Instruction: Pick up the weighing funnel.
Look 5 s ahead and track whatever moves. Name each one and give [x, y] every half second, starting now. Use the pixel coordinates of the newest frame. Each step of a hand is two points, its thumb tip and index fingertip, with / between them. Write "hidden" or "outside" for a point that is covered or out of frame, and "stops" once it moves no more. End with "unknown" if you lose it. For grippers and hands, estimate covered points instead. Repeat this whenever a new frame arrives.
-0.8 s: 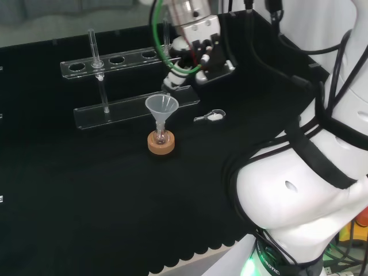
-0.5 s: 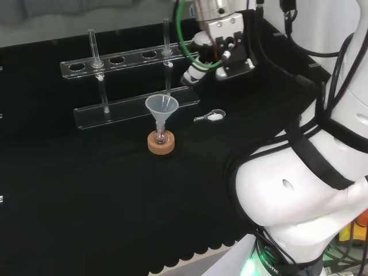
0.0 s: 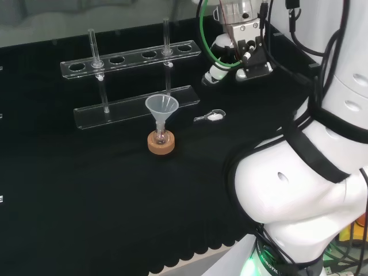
white five-fingered robot hand: [205, 82]/[237, 80] [213, 94]/[241, 90] [217, 107]/[242, 102] [218, 118]/[241, 112] [217, 122]/[238, 116] [216, 123]/[235, 116] [215, 124]/[231, 116] [215, 124]/[227, 115] [215, 125]/[223, 114] [215, 124]/[221, 112] [215, 120]/[220, 109]

